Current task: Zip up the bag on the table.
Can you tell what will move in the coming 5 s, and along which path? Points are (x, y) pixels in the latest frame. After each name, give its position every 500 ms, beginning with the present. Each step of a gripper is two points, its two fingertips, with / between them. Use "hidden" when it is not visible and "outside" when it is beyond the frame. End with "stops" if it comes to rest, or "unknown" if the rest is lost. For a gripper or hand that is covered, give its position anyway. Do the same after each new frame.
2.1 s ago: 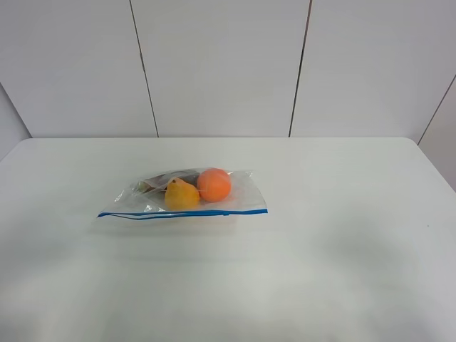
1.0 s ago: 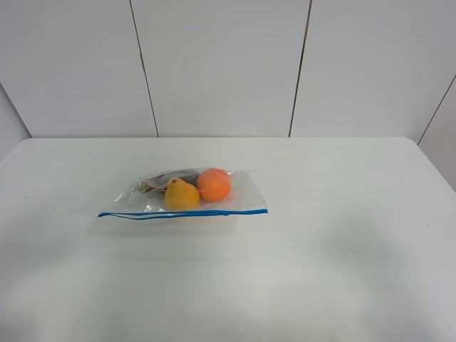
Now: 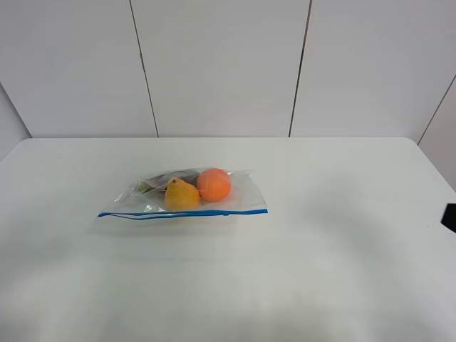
right gripper: (443, 214)/(455, 235) (349, 204)/(372, 218) (287, 212)/(306, 225) (270, 201)/(287, 216) (255, 207)/(271, 223) (233, 208)/(249, 222) (239, 209)/(252, 220) (252, 208)/(255, 212) (251, 207)/(254, 212) (246, 200)/(249, 205) (243, 188)/(246, 193)

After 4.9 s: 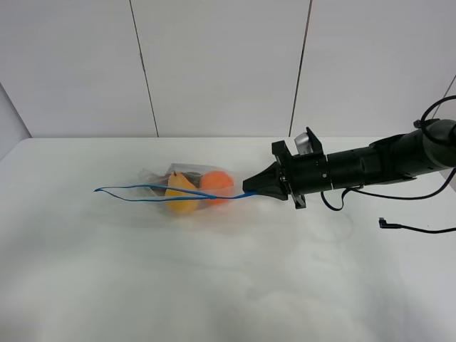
left gripper: outside (0, 146)/(26, 176) (49, 170)/(79, 207) (104, 198)/(140, 243) (149, 195)/(183, 235) (188, 192)/(220, 228) (210, 199)/(234, 229) (216, 204)/(233, 227) (220, 207)/(225, 212) (219, 212)/(222, 215) (191, 201)/(193, 204)
right gripper: (243, 187)/(246, 192) (244, 190)/(246, 195) (244, 193)/(247, 198) stops

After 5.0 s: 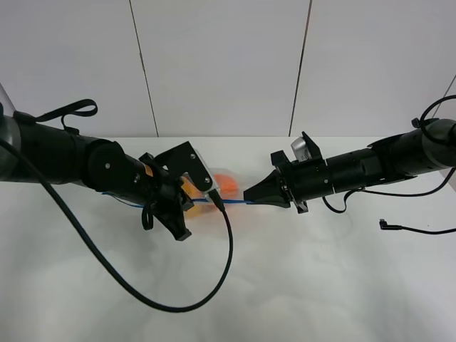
left gripper: (191, 201)/(193, 204) (149, 193)/(152, 196) (124, 193)/(127, 196) (114, 193)/(117, 196) (105, 192)/(108, 196) (112, 188)/(115, 198) (109, 183)/(108, 197) (97, 177)/(92, 193) (88, 174)/(79, 192) (82, 148)/(77, 164) (31, 120)/(23, 124)
right gripper: (244, 195)/(247, 200) (243, 195)/(246, 200) (242, 196)/(245, 201) (242, 196)/(245, 201) (243, 198)/(246, 203) (245, 199)/(248, 204) (247, 201)/(250, 206) (249, 204)/(252, 209) (250, 207)/(253, 212) stops

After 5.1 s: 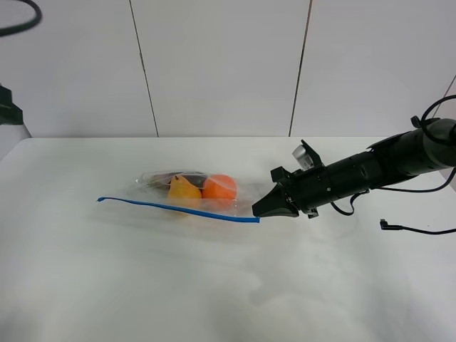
right gripper: (252, 209)/(255, 214) (253, 210)/(256, 215) (254, 211)/(256, 216) (254, 211)/(257, 216) (254, 212)/(257, 217) (254, 212)/(257, 217) (254, 211)/(258, 217) (267, 203)/(276, 209) (284, 193)/(298, 200) (302, 182)/(319, 190) (321, 167)/(334, 179)

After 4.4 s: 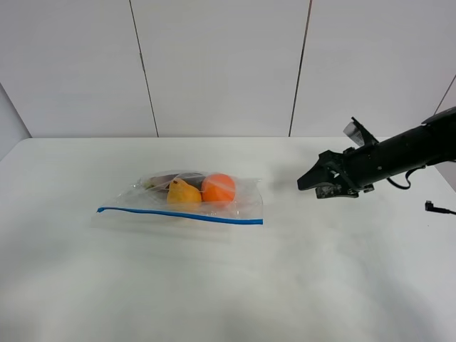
right gripper: (298, 185)/(316, 192) (317, 170)/(331, 181) (337, 155)/(345, 170) (355, 146)/(364, 163) (371, 130)/(382, 146) (401, 86)/(406, 109) outside outside outside outside outside

